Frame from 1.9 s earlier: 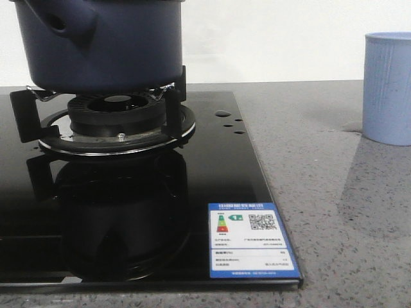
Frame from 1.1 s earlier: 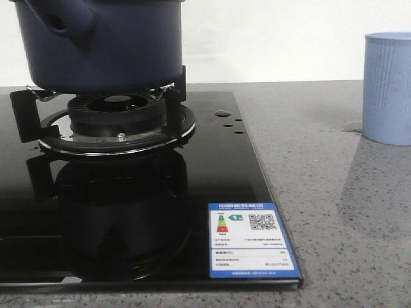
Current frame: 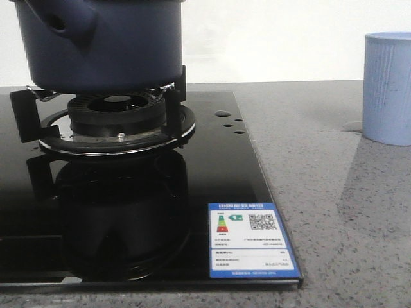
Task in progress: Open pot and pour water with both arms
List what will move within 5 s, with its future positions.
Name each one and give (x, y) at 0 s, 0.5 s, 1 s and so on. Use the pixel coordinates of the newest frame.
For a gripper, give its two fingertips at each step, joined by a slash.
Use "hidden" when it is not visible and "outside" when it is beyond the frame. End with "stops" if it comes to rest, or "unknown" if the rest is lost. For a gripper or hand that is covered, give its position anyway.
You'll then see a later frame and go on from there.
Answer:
dark blue pot: (103, 44) (103, 44) (103, 44) (103, 44) (103, 44) (103, 44) (103, 44) (103, 44) (106, 43) (109, 42) (111, 42)

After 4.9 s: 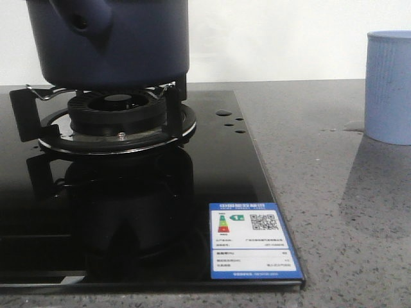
right gripper: outside outside outside (376, 24)/(408, 26) (388, 48)/(409, 48) (373, 65)/(404, 61) (352, 68)/(395, 62) outside outside outside outside

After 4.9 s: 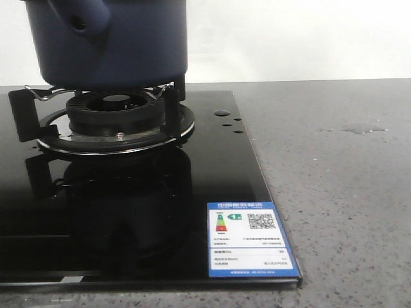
light blue ribbed cup: hidden hidden hidden hidden hidden hidden (403, 24) (389, 72) (381, 87) stops

